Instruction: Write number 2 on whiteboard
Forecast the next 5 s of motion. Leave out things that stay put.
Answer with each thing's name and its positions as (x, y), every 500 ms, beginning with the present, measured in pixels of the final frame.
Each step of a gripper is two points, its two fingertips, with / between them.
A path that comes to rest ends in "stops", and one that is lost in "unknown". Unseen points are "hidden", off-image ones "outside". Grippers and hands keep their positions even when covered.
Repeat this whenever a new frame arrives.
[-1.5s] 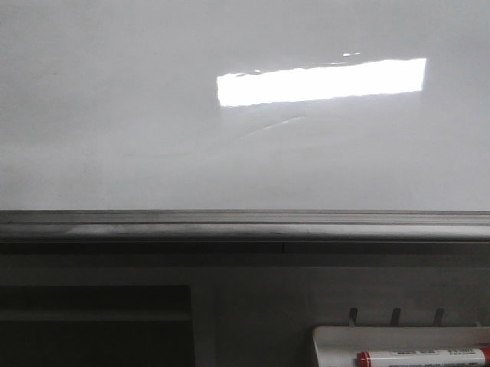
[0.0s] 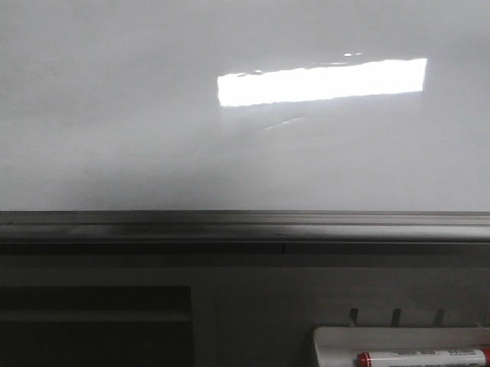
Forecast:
black-tipped white marker with taped red magnet: hidden hidden (139, 41) (151, 56) (170, 81) (189, 106) (270, 95) (328, 83) hidden hidden hidden
right gripper: outside outside (126, 32)/(149, 35) (138, 48)/(161, 50) (158, 73)/(181, 75) (178, 99)/(200, 100) (262, 87)/(283, 91) (322, 75)/(342, 80) outside outside outside

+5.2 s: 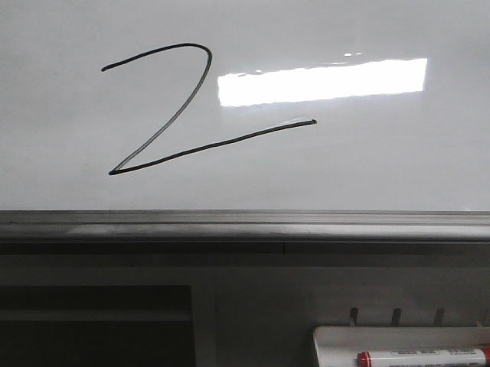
black-tipped white marker with taped red magnet: hidden hidden hidden (8, 11) (56, 35) (77, 33) (75, 36) (67, 37) (59, 37) (73, 22) (84, 8)
left gripper: outside outside outside (8, 50)/(1, 61) (61, 79)/(41, 89) (94, 79)/(74, 92) (96, 84)/(78, 99) (83, 85)/(64, 101) (71, 85)/(51, 102) (82, 66)/(65, 82) (92, 48)/(77, 65)

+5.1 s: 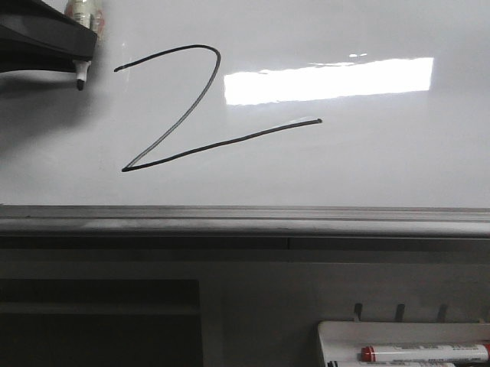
black-tipped white marker with taped red magnet: (85, 7) (103, 35) (109, 48) (109, 41) stops
left gripper: (93, 47)/(78, 64) (95, 48)/(82, 70) (94, 56)/(81, 79) (93, 59)/(80, 80) (95, 58)/(82, 79) (96, 57)/(82, 79) (99, 54)/(83, 79) (97, 28)/(79, 55) outside outside outside

